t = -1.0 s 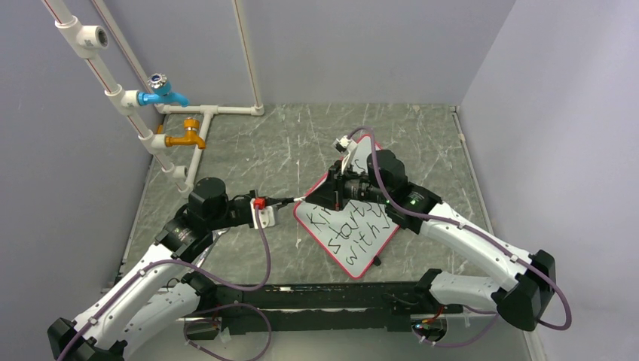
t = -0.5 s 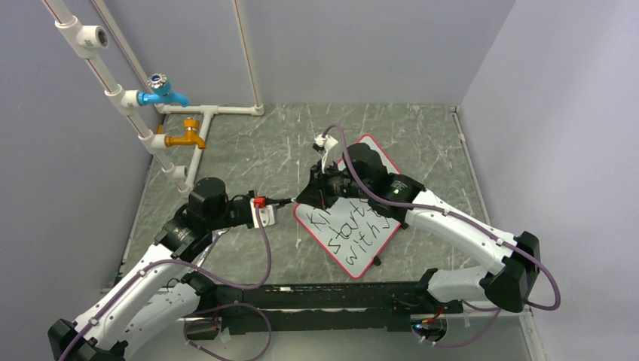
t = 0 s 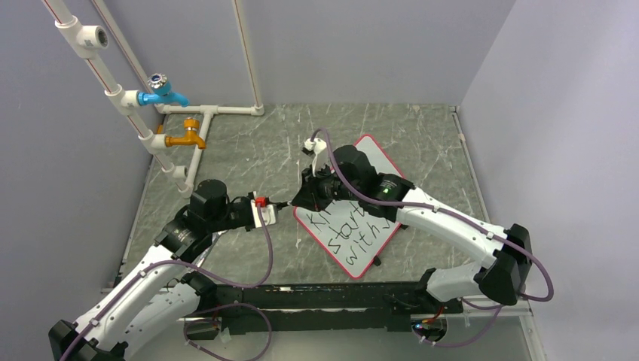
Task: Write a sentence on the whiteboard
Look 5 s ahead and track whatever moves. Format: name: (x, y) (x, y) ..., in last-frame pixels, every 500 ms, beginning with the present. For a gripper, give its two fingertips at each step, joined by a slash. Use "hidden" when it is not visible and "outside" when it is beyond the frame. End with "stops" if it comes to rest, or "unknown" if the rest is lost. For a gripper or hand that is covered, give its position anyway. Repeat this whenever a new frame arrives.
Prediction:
white marker with black cap: (296, 202) (289, 210) (289, 211) (289, 211) (291, 207) (288, 207) (286, 200) (280, 177) (264, 156) hidden hidden
robot's left gripper: (282, 207)/(282, 207) (279, 214)/(279, 214) (278, 217)/(278, 217) (286, 209)/(287, 216) (285, 203)/(287, 216) (287, 207)/(287, 208) (287, 205)/(287, 205) (279, 187)/(280, 187) (253, 173)/(253, 173) (242, 213)/(243, 213) (250, 226)/(251, 226)
robot's right gripper: (293, 202)/(294, 201) (287, 210)/(288, 208) (286, 213)/(287, 211) (286, 211)/(288, 209) (289, 206)/(290, 204) (287, 207)/(288, 205) (290, 198)/(306, 184) (324, 179)/(353, 167) (343, 179)/(374, 171) (346, 184)/(377, 176) (347, 186)/(378, 179)

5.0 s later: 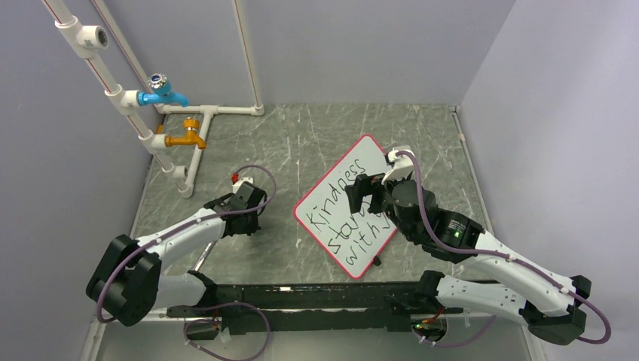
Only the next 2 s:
robot's left gripper: (250, 226)/(251, 226) (236, 228)/(264, 226) (222, 190)/(254, 188) (201, 165)/(237, 171) (214, 173)/(247, 183)
robot's right gripper: (347, 186)/(378, 179) (348, 186)/(379, 179) (351, 183)/(384, 177) (366, 172)/(399, 169) (374, 177)/(407, 175)

